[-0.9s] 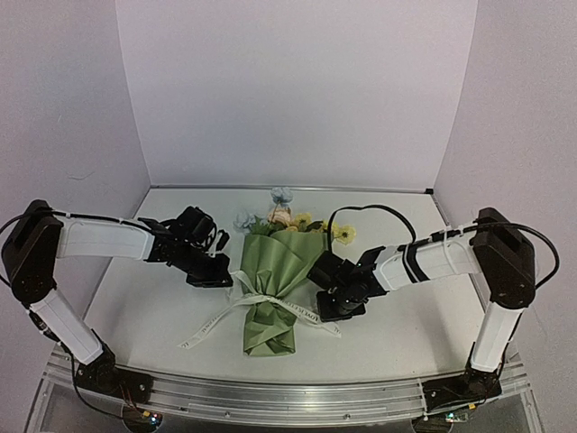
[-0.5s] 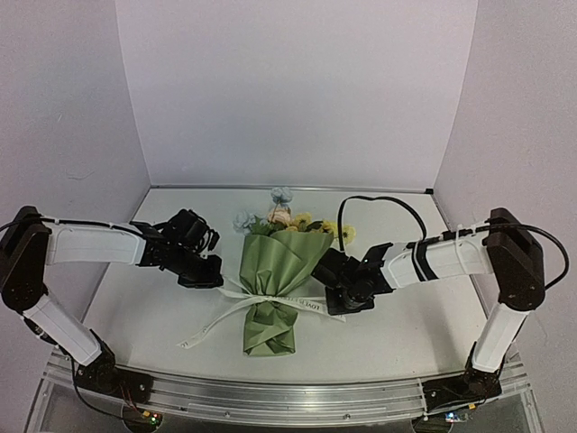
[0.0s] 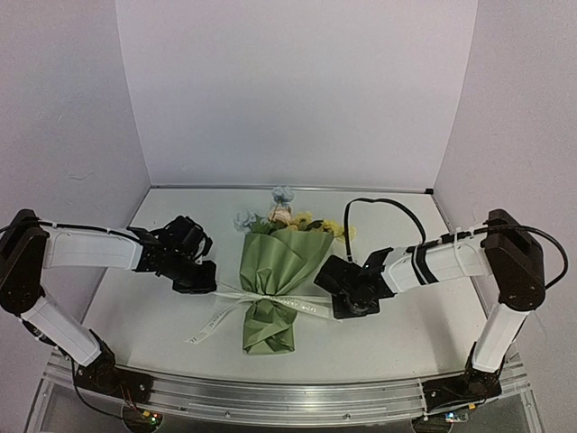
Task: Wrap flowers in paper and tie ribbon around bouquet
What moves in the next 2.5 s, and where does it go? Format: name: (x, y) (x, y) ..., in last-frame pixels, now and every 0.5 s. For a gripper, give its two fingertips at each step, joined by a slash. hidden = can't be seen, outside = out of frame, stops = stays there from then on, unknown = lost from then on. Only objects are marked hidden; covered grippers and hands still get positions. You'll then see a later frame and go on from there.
left gripper: (215, 290)/(215, 287) (211, 290)/(212, 287) (207, 290)/(211, 286) (204, 290)/(211, 284) (200, 286)/(210, 280) (198, 240)/(211, 227)
right gripper: (335, 318)/(334, 313) (336, 315)/(335, 310) (343, 311)/(339, 308) (349, 307)/(343, 305) (356, 302)/(348, 299) (365, 267)/(354, 253)

